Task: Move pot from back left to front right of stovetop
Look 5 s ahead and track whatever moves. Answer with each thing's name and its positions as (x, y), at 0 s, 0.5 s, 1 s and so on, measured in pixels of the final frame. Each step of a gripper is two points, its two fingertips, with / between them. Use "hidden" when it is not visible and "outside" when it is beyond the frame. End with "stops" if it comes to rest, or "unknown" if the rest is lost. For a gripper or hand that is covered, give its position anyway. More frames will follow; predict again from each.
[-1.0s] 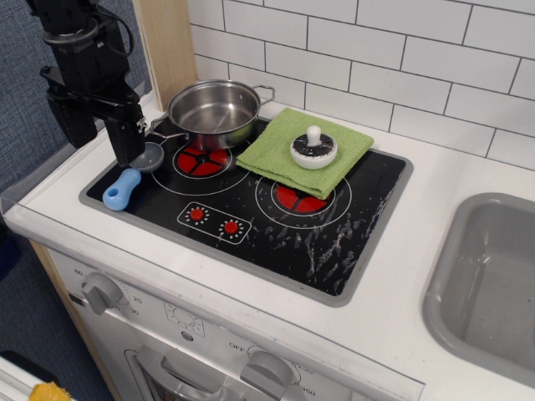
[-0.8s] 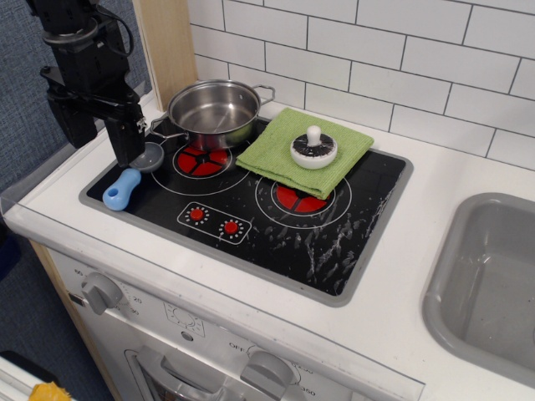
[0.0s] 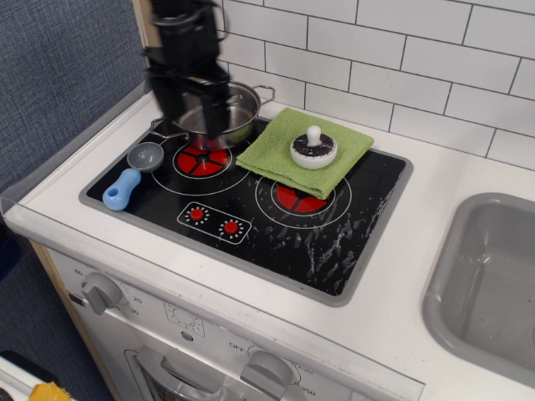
silver metal pot: (214, 114) (214, 114) (214, 114) (208, 110) (209, 103) (216, 88) (247, 189) (264, 212) (268, 242) stops
black robot gripper: (175, 117)/(217, 135) (207, 118)/(247, 136) (217, 127)/(255, 145) (228, 126)/(244, 138) (229, 111)/(242, 124) (240, 103)/(253, 116) (264, 224)/(272, 239) (269, 237)/(280, 255) (258, 232)/(283, 263) (200, 171)/(245, 203) (181, 162)/(229, 186)

